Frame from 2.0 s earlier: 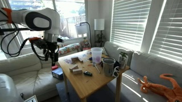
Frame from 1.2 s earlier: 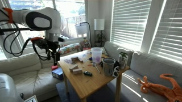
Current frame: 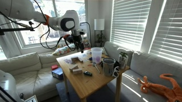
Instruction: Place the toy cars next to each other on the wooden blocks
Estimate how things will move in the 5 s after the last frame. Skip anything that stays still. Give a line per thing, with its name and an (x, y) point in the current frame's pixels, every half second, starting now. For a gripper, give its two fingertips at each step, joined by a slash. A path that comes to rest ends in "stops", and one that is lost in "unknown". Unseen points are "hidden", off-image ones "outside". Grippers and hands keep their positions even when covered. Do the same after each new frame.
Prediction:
gripper: (82, 53)/(78, 49) (82, 58)/(78, 54) (79, 68)/(77, 62) (78, 71)/(77, 65) (80, 72)/(79, 65) (80, 73)/(78, 65) (81, 72)/(79, 64) (81, 72)/(79, 64) (82, 70)/(79, 63) (82, 69)/(79, 62) (82, 68)/(81, 60)

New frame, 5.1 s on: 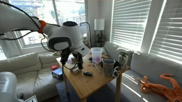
dark green toy car: (88, 74) (88, 74) (88, 74) (87, 72) (86, 70) (83, 66) (76, 62) (72, 63) (72, 65) (73, 66) (74, 66)
gripper: (82, 69)/(82, 60) (81, 73)/(83, 64) (83, 75)/(85, 67) (86, 74)/(88, 67) (87, 74)/(88, 71) (83, 67)/(83, 66) (75, 63)/(75, 61) (72, 65)/(71, 64) (72, 66)/(71, 65) (74, 67)/(72, 66) (75, 67)/(73, 66)

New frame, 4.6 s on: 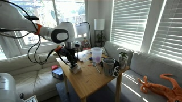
gripper: (74, 67)/(72, 66) (75, 67)/(72, 65) (77, 66)/(71, 63) (80, 60)/(75, 57) (84, 55)/(80, 51) (85, 58)/(81, 53) (88, 60)/(85, 55) (90, 59)/(87, 55) (92, 59)/(89, 56) (93, 59)/(90, 56) (92, 58)/(91, 57)

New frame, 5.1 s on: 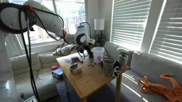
blue toy car: (91, 57) (86, 56) (82, 58) (81, 58) (80, 58) (80, 61) (78, 64) (77, 66) stops
gripper: (92, 58)/(90, 56) (87, 56)/(86, 54) (82, 59)/(80, 58) (82, 59)/(80, 58) (80, 59)/(78, 58) (81, 63)/(78, 61) (79, 65)/(76, 64) (78, 67)/(75, 66) (77, 69)/(75, 67) stops

